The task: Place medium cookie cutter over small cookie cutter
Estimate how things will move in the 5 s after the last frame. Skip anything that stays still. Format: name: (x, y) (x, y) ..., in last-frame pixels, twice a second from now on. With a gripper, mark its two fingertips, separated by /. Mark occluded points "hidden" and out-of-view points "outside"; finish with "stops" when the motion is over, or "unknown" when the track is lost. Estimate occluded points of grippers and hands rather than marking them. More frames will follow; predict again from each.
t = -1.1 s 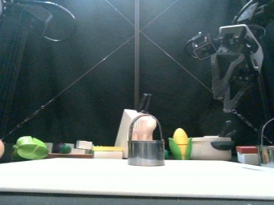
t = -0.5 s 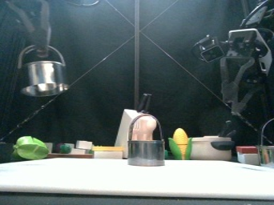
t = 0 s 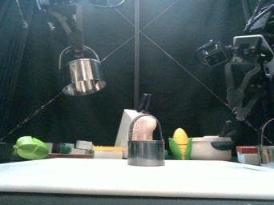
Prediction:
medium metal cookie cutter: (82, 72) (85, 74) (87, 78) (106, 88) (130, 101) (139, 110) (141, 118) (143, 129) (148, 138) (149, 141) (150, 142)
left gripper: (78, 50)/(79, 55) (85, 50)/(85, 56) (88, 54)/(88, 60) (106, 65)/(106, 70) (128, 80)/(128, 84) (137, 89)/(137, 93) (140, 97)/(140, 100) (143, 108)/(143, 110) (146, 113)/(145, 114) (148, 102)/(144, 108) (150, 85)/(143, 97)
right gripper: (233, 108)/(241, 120) (237, 113)/(244, 125) (227, 115)/(235, 125) (227, 118)/(235, 127) (233, 120)/(241, 129) (237, 120)/(244, 129) (239, 121)/(247, 130) (240, 121)/(248, 130) (239, 121)/(248, 130) (240, 121)/(249, 131) (241, 122)/(250, 131)

